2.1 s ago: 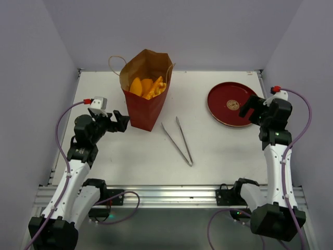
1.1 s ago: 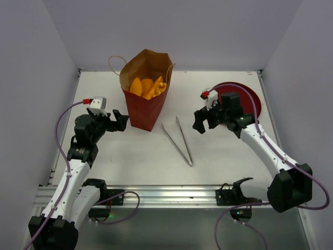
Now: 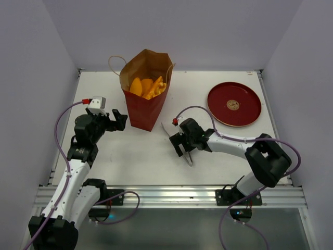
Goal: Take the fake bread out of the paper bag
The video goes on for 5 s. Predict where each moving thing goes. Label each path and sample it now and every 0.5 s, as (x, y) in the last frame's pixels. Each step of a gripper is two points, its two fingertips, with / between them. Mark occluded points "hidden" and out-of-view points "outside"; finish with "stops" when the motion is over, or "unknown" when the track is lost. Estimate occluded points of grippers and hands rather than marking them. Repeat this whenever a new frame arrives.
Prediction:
metal tongs: (180, 142) (180, 142) (180, 142) (188, 135) (199, 121) (205, 113) (206, 113) (208, 113) stops
robot's left gripper: (109, 113)/(126, 115) (109, 113)/(126, 115) (109, 113)/(126, 115) (109, 113)/(126, 115) (107, 111)/(125, 114) (106, 108)/(124, 110) (109, 96)/(126, 97) (111, 77)/(128, 77) (114, 78)/(128, 78) (122, 79)/(130, 78) (130, 72)/(130, 72)
robot's right gripper: (177, 151)/(190, 142) (177, 151)/(188, 142) (178, 148)/(186, 142) (187, 141)/(189, 140) (201, 125)/(202, 124) (205, 120)/(208, 118) (207, 119)/(211, 116) stops

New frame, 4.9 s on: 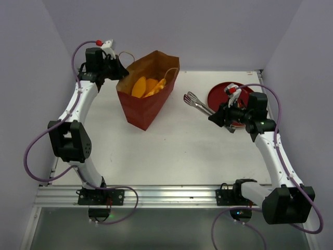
red paper bag: (148, 91) (149, 92) (140, 102) (145, 106) (150, 107) (153, 107) stops
metal tongs: (209, 112) (212, 112) (216, 113) (211, 115) (196, 125) (185, 129) (179, 121) (174, 119) (172, 119) (176, 120) (180, 120)
small striped croissant: (160, 90) (160, 100) (151, 102) (156, 107) (162, 109) stops
long flat orange bread: (138, 89) (141, 89) (137, 105) (143, 109) (149, 110) (153, 111) (155, 111) stops
large braided loaf: (150, 87) (149, 87) (139, 94) (144, 97) (151, 98) (154, 99) stops
thin orange bread piece: (155, 89) (153, 95) (141, 115) (145, 119) (151, 120) (154, 120) (156, 121) stops
yellowish bread slice: hidden hidden (125, 116) (132, 119) (140, 120) (143, 120) (145, 122) stops
robot's left gripper: (129, 72)/(129, 72) (131, 68)/(131, 68) (130, 73)/(130, 73) (139, 81)/(139, 81) (148, 85)/(148, 85) (151, 85)/(151, 85) stops
robot's right gripper: (209, 118)/(213, 114) (211, 117)/(215, 114) (217, 117)/(221, 115) (213, 121)/(216, 117) (197, 132)/(199, 126) (190, 131)/(193, 125) (187, 127)/(190, 119) (185, 126)/(188, 117) (181, 125)/(184, 116) (182, 122)/(183, 117) (184, 120)/(186, 115)

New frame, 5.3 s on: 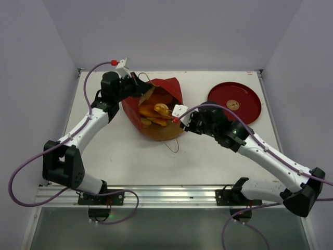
metal tongs: (183, 120) (190, 124) (209, 106) (225, 98) (231, 98) (230, 98) (229, 98) (229, 98) (227, 97) (220, 98) (195, 118)
small striped croissant: (162, 109) (166, 117) (189, 92) (215, 85) (227, 89) stops
robot's right gripper: (187, 123)/(189, 117) (198, 131)/(200, 125) (216, 112)/(220, 107) (234, 99)/(238, 95) (239, 97)/(242, 93) (235, 99)/(238, 96) (232, 103)/(237, 97) (229, 104)/(236, 98) (227, 105)/(234, 99) (221, 104)/(227, 98) (196, 130)/(198, 122)

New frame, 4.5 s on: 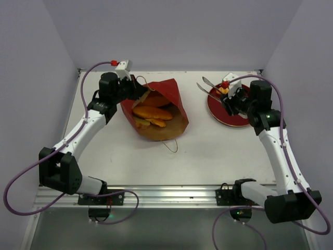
metal tongs: (222, 97) (196, 117) (173, 131) (162, 127) (158, 127) (156, 127) (158, 128) (163, 130) (171, 130) (177, 132) (183, 135)
long flat orange bread: (153, 113) (153, 113) (153, 113) (152, 113) (152, 113) (152, 113) (152, 114) (154, 118) (156, 121) (158, 124) (158, 128)
large braided loaf: (153, 101) (153, 101) (153, 101) (153, 101) (153, 102) (153, 102) (153, 103) (154, 107) (154, 112) (153, 114) (153, 116)
robot's right gripper: (222, 104)/(228, 98) (198, 128)/(200, 121) (178, 133)/(180, 125) (171, 128)/(173, 120) (169, 126)/(171, 118) (168, 126)/(169, 118) (169, 125)/(170, 120) (173, 127)/(174, 122) (181, 132)/(182, 126) (183, 139)/(184, 133) (189, 137)/(190, 130)

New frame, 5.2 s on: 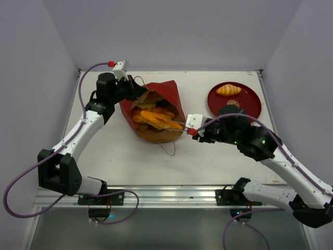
metal tongs: (188, 130) (208, 110) (236, 96) (242, 97) (244, 97) (244, 97) (244, 97) (243, 95) (232, 99) (189, 127) (166, 127)
long flat orange bread: (161, 121) (186, 94) (229, 83) (241, 90) (246, 93) stops
robot's right gripper: (193, 132)/(195, 125) (214, 115)/(218, 109) (241, 104)/(245, 100) (247, 106)/(251, 103) (249, 102)/(253, 99) (250, 103)/(255, 99) (248, 103)/(255, 98) (247, 101)/(255, 96) (235, 105)/(241, 99) (196, 131)/(197, 124) (175, 128)/(176, 121)

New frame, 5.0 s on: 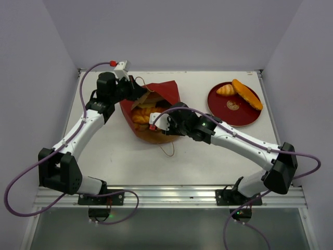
metal tongs: (164, 127) (160, 128) (158, 129) (157, 129) (157, 130) (158, 129) (158, 130) (156, 130) (156, 129) (162, 124) (169, 126)
thin orange bread piece: (156, 125) hidden hidden hidden hidden hidden hidden hidden hidden (148, 118) (152, 119)
robot's right gripper: (175, 127)/(176, 120) (173, 128)/(174, 120) (172, 128)/(173, 119) (171, 127)/(172, 118) (170, 127)/(171, 118) (171, 126)/(172, 117) (170, 127)/(171, 118) (170, 128)/(171, 119) (171, 127)/(171, 121) (174, 123)/(175, 117) (182, 133)/(183, 127)

